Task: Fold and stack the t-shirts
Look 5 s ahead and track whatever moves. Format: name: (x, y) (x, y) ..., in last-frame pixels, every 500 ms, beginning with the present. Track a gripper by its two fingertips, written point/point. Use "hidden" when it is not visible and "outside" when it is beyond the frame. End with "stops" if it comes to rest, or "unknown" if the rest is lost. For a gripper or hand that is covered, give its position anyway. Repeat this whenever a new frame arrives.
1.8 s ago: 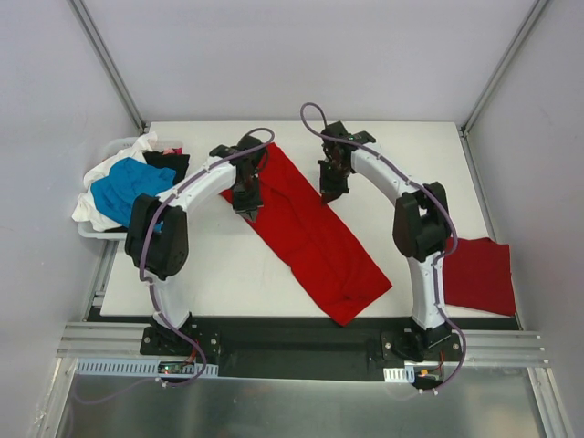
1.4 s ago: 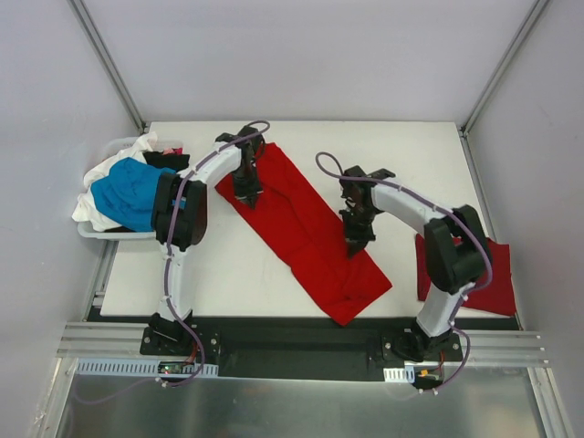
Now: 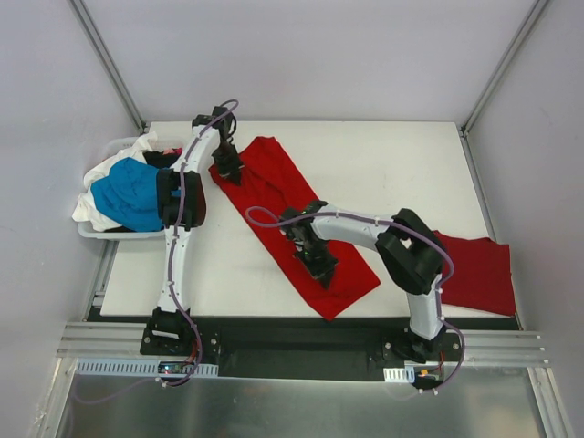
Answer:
red t-shirt: (294, 226) (296, 226) (296, 226) (296, 226) (296, 226) (296, 226) (293, 227) (285, 230) (279, 233) stops
robot's left gripper: (239, 184)/(240, 184) (245, 181)/(245, 181) (255, 209)/(255, 209) (281, 250)/(282, 250) (278, 217)/(278, 217) (263, 211)/(264, 211) (262, 200)/(262, 200) (265, 201)/(266, 201) (234, 217)/(235, 217) (245, 274)/(245, 274) (261, 276)/(262, 276)
robot's right gripper: (326, 288)/(326, 288) (300, 279)/(300, 279) (346, 174)/(346, 174) (333, 223)/(333, 223) (351, 263)/(351, 263) (349, 270)/(349, 270) (323, 283)/(323, 283) (294, 298)/(294, 298) (313, 198)/(313, 198) (311, 209)/(311, 209) (308, 221)/(308, 221)

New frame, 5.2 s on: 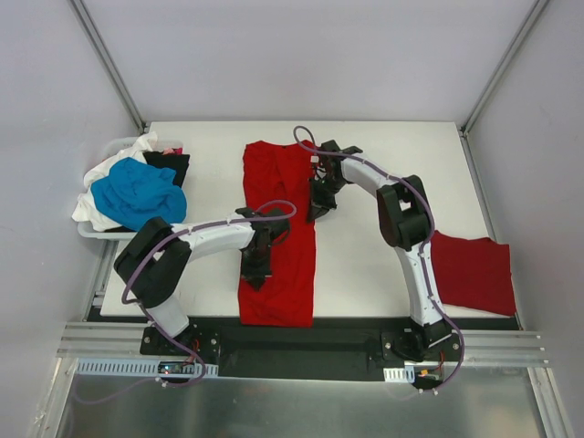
robot's left gripper: (257, 289)/(258, 289) (254, 301)/(255, 301) (263, 301)/(263, 301) (228, 309)/(245, 307) (238, 312)/(252, 311) (251, 302)/(264, 300) (232, 298)/(247, 296) (235, 306)/(249, 305) (246, 303)/(259, 300) (255, 300)/(256, 300) (261, 288)/(261, 288)
robot's right gripper: (308, 221)/(308, 221) (316, 212)/(316, 212) (317, 215)/(318, 216) (338, 277)/(361, 278) (344, 301)/(366, 301) (330, 305)/(352, 302) (321, 304)/(343, 300) (318, 305)/(338, 301) (296, 297)/(311, 296) (315, 299)/(315, 299) (319, 296)/(319, 296)

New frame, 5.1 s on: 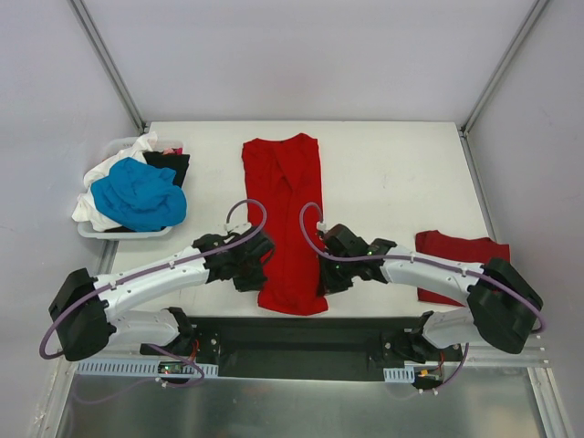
red t-shirt: (285, 224) (282, 214) (283, 203) (284, 199) stops
robot's left gripper: (261, 286)/(262, 285) (252, 276)/(253, 275) (248, 252)/(248, 252) (258, 229)/(259, 229) (240, 237)/(270, 231) (258, 250)/(268, 248) (260, 254)/(269, 252) (259, 251)/(268, 249) (258, 251)/(268, 250) (258, 251)/(268, 250) (268, 246)/(277, 244)
robot's right gripper: (318, 294)/(318, 294) (308, 269)/(308, 269) (311, 248)/(311, 248) (313, 245)/(313, 245) (314, 239)/(328, 240) (314, 257)/(328, 258) (307, 263)/(320, 263) (303, 263)/(315, 263) (306, 252)/(306, 252) (308, 217)/(308, 217) (310, 222)/(314, 222)

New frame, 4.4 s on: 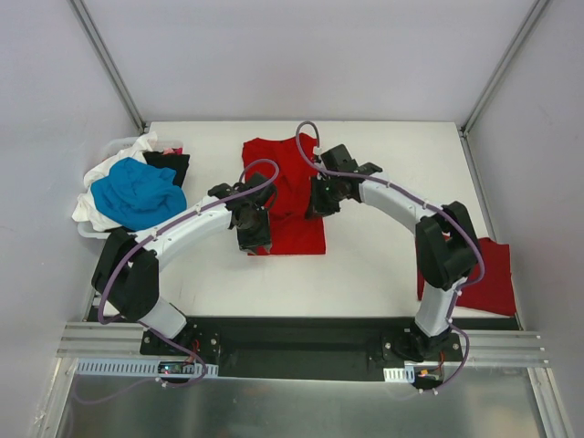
robot's left gripper: (258, 251)/(268, 250) (264, 249)/(274, 247) (273, 233)/(282, 232) (270, 211)/(278, 209) (277, 231)/(286, 230) (273, 237)/(281, 236) (262, 217)/(269, 216) (264, 204)/(271, 203) (256, 188)/(265, 186) (259, 232)/(260, 232) (271, 208)/(272, 208)
robot's right gripper: (307, 218)/(307, 218) (311, 223)/(311, 223) (312, 209)/(326, 211) (315, 235)/(327, 236) (318, 233)/(319, 234) (316, 233)/(316, 233) (317, 218)/(317, 218) (319, 208)/(319, 208) (321, 193)/(328, 195) (325, 233)/(325, 233) (315, 215)/(315, 215)

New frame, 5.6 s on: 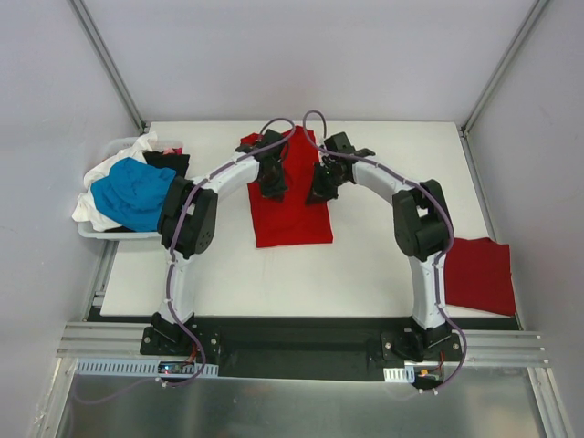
red t-shirt: (287, 188) (287, 188) (287, 188) (290, 199) (286, 214) (288, 216) (293, 224) (293, 232) (294, 240) stops
robot's left gripper: (282, 200)/(283, 200) (283, 210)/(284, 210) (285, 210)/(285, 210) (283, 220)/(283, 220) (278, 236)/(279, 236) (281, 237)/(282, 236) (283, 243)/(283, 243) (285, 259)/(285, 259) (279, 263)/(280, 263) (247, 200)/(252, 197) (245, 195)/(250, 193)
robot's right gripper: (307, 203)/(307, 203) (311, 215)/(311, 215) (310, 215)/(310, 215) (316, 224)/(316, 224) (317, 244)/(317, 244) (318, 260)/(318, 260) (316, 274)/(316, 274) (324, 288)/(324, 288) (327, 292)/(331, 292) (334, 201)/(350, 207) (337, 194)/(350, 200)

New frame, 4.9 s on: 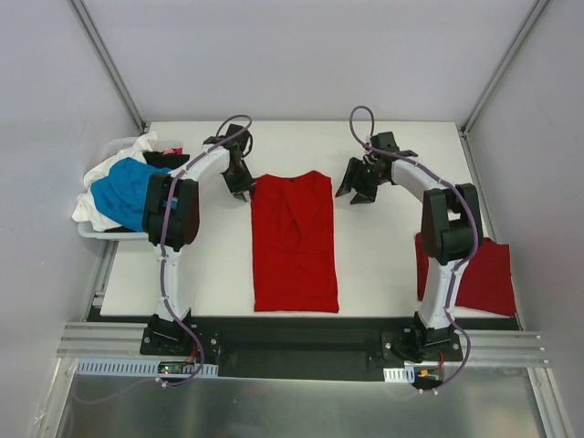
red t-shirt: (294, 243) (294, 243) (294, 243) (294, 243) (294, 243) (294, 240) (296, 245) (297, 259) (297, 268) (297, 274) (297, 279)
robot's left gripper: (246, 199)/(251, 197) (245, 184)/(251, 182) (259, 178)/(263, 175) (254, 178)/(259, 175) (265, 178)/(266, 177) (263, 173)/(263, 173) (269, 170)/(269, 170) (279, 200)/(280, 200) (277, 215)/(278, 214) (275, 237)/(275, 237) (275, 242)/(276, 242)
robot's right gripper: (337, 196)/(350, 202) (328, 189)/(342, 197) (324, 183)/(337, 192) (317, 181)/(326, 187) (318, 187)/(318, 187) (322, 186)/(322, 186) (324, 189)/(324, 189) (321, 229)/(321, 229) (322, 240)/(322, 240) (334, 265)/(334, 265) (338, 272)/(338, 272)

